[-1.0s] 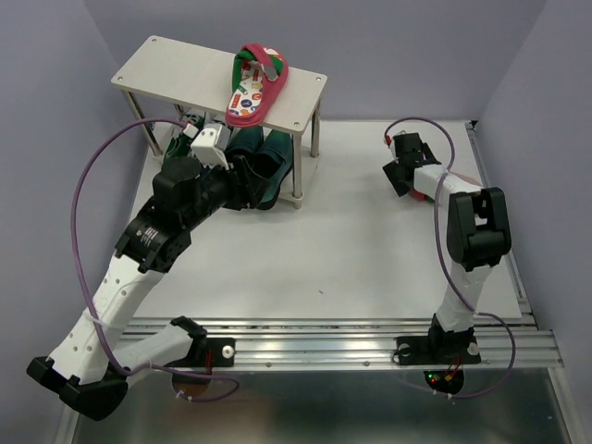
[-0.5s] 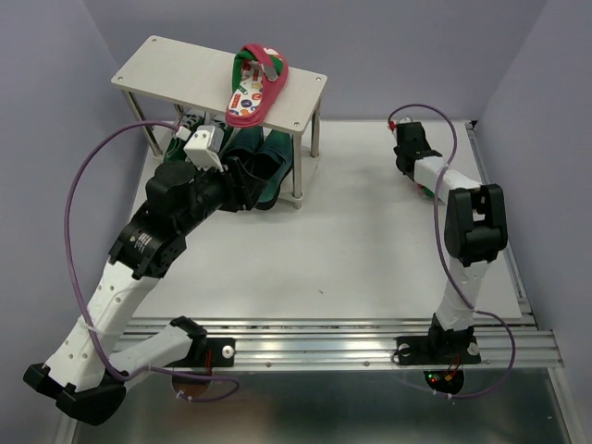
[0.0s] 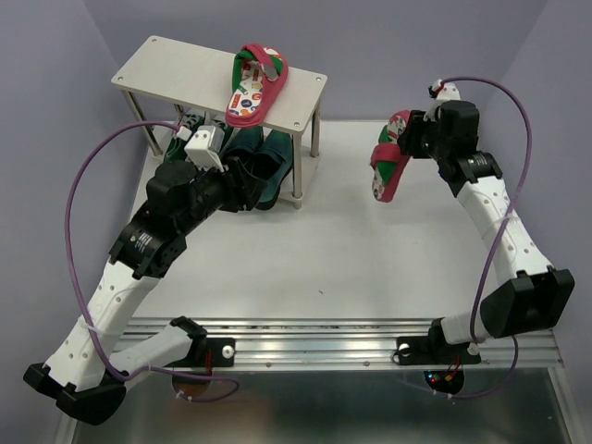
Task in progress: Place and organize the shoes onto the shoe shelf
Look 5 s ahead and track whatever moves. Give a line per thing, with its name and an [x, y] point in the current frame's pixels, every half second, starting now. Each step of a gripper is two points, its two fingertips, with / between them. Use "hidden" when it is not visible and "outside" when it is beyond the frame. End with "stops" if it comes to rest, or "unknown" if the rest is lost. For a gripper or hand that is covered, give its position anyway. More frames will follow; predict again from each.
red patterned sandal: [390, 155] [344, 234] [350, 254] [351, 258] [351, 258] [351, 258] [353, 258] [347, 247] [331, 217] [293, 116] [219, 75]
robot's left gripper: [248, 180]/[266, 182] [266, 191]/[283, 196] [294, 228]/[318, 236] [311, 239]/[331, 251] [323, 239]/[339, 255] [328, 244]/[342, 260] [343, 244]/[348, 250] [341, 242]/[341, 242] [321, 213]/[321, 214] [264, 100]/[265, 100] [173, 58]/[174, 58]
robot's right gripper: [397, 139]/[409, 139] [356, 211]/[363, 215] [370, 217]/[395, 226] [400, 209]/[430, 219] [403, 212]/[433, 223] [403, 213]/[434, 224] [404, 213]/[435, 224] [406, 213]/[437, 224] [422, 206]/[454, 222] [430, 203]/[462, 220] [429, 203]/[461, 220]

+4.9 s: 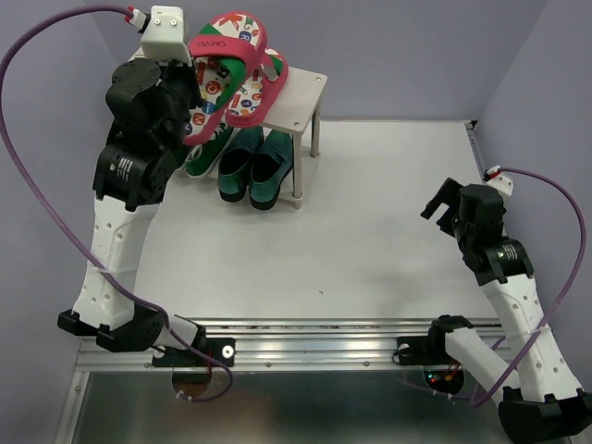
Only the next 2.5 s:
red patterned sandal: [222, 77] [207, 68] [205, 64] [208, 72] [207, 78] [207, 78]
robot's left gripper: [185, 62]/[186, 62] [167, 57]/[168, 57] [179, 50]/[180, 50] [180, 58]/[197, 56] [150, 49]/[184, 45] [177, 120]/[211, 124]

